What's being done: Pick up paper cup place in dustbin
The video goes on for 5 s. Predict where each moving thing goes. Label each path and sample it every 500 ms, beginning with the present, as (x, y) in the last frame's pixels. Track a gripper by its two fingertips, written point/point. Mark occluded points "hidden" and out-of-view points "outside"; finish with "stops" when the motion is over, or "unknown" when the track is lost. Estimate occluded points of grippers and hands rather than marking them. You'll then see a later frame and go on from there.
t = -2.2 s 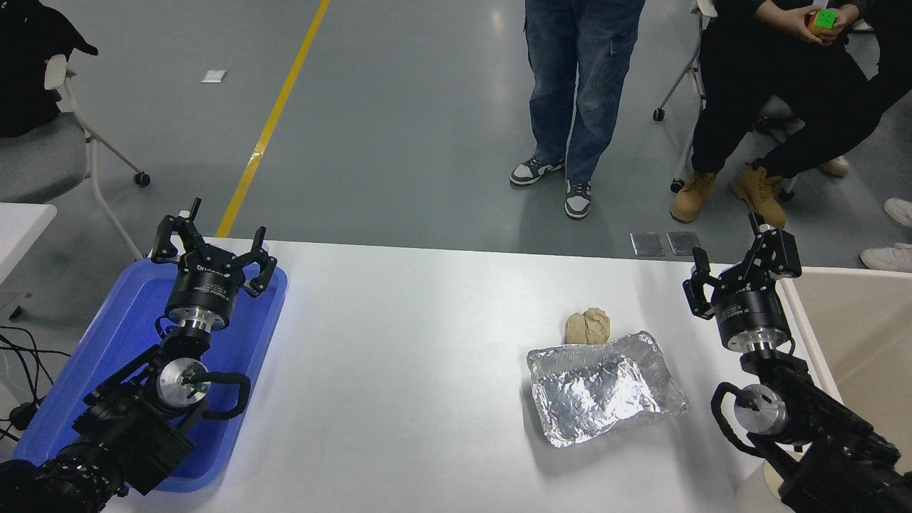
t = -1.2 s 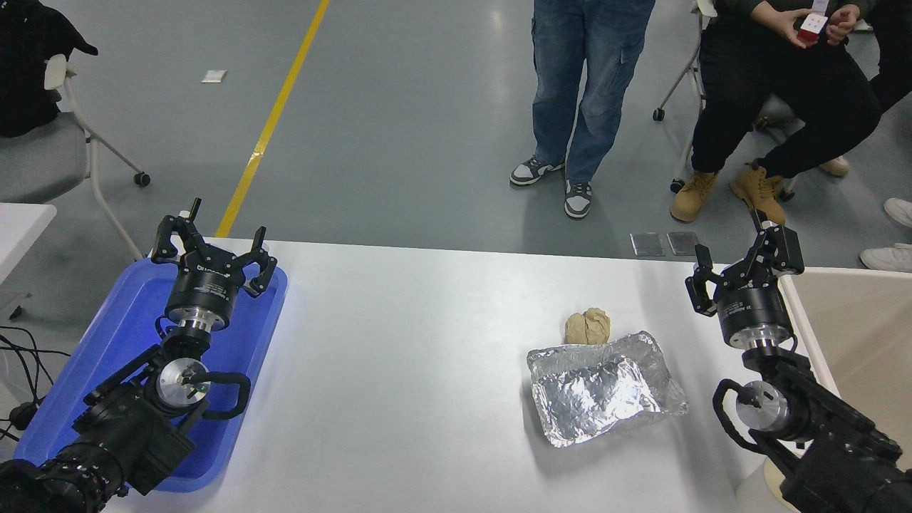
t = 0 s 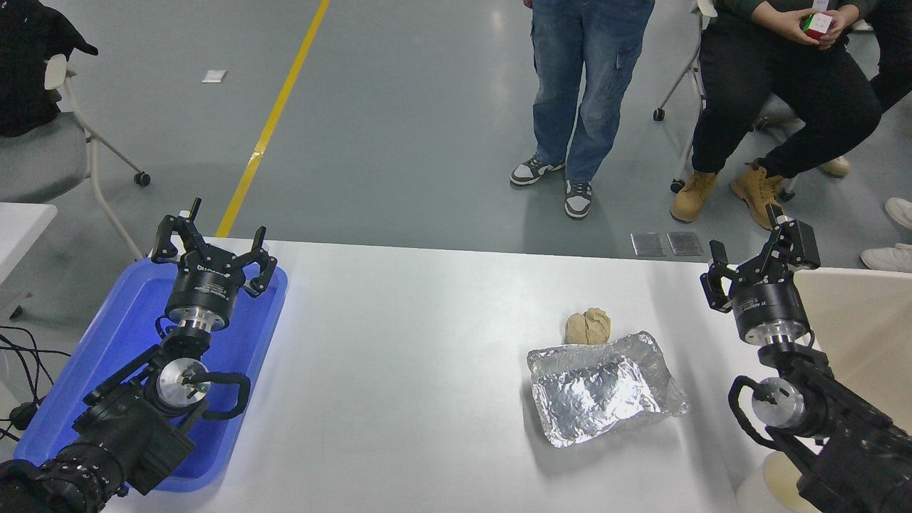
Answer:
robot's right gripper: (765, 206)/(714, 240) (777, 189)/(733, 228) (780, 200)/(771, 249) (795, 221)/(833, 259) (801, 265)/(859, 289) (831, 349)/(902, 362) (821, 412)/(890, 413) (816, 455)/(882, 451) (811, 481)/(875, 476) (809, 488)/(851, 484) (823, 492)/(823, 492)

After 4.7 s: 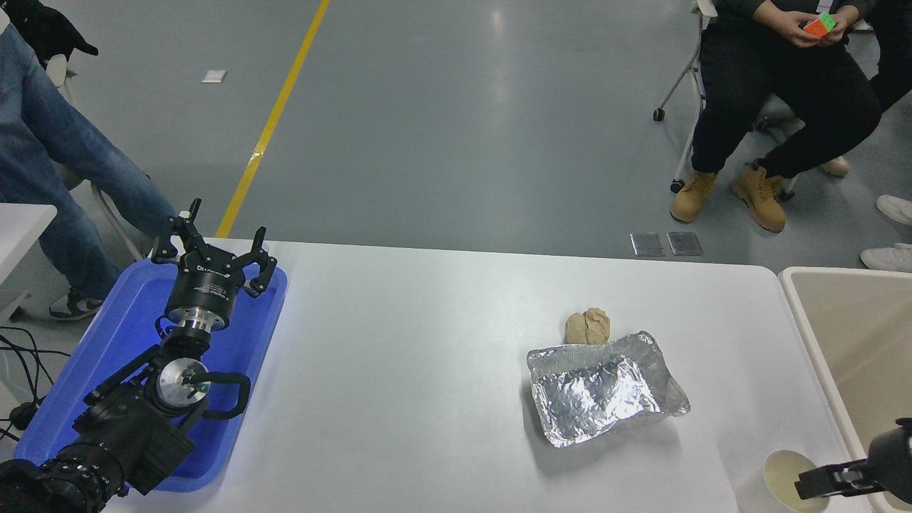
white paper cup: (782, 484) (802, 489) (802, 448) (804, 338) (815, 239) (847, 194) (908, 201) hidden hidden (909, 365) (908, 382)
robot's right gripper: (818, 492)/(835, 490) (823, 493)/(823, 493) (821, 457)/(821, 457) (822, 338)/(822, 338) (837, 235)/(837, 235) (867, 196)/(867, 196) outside outside outside outside outside

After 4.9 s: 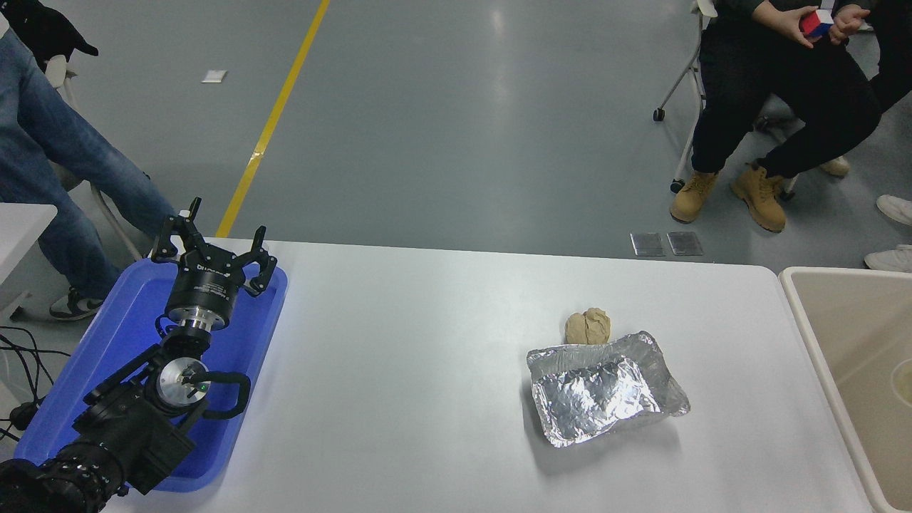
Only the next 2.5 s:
robot's right gripper: outside outside (903, 261)/outside (822, 178)/(890, 194) (733, 166)/(798, 176) (685, 240)/(753, 245)

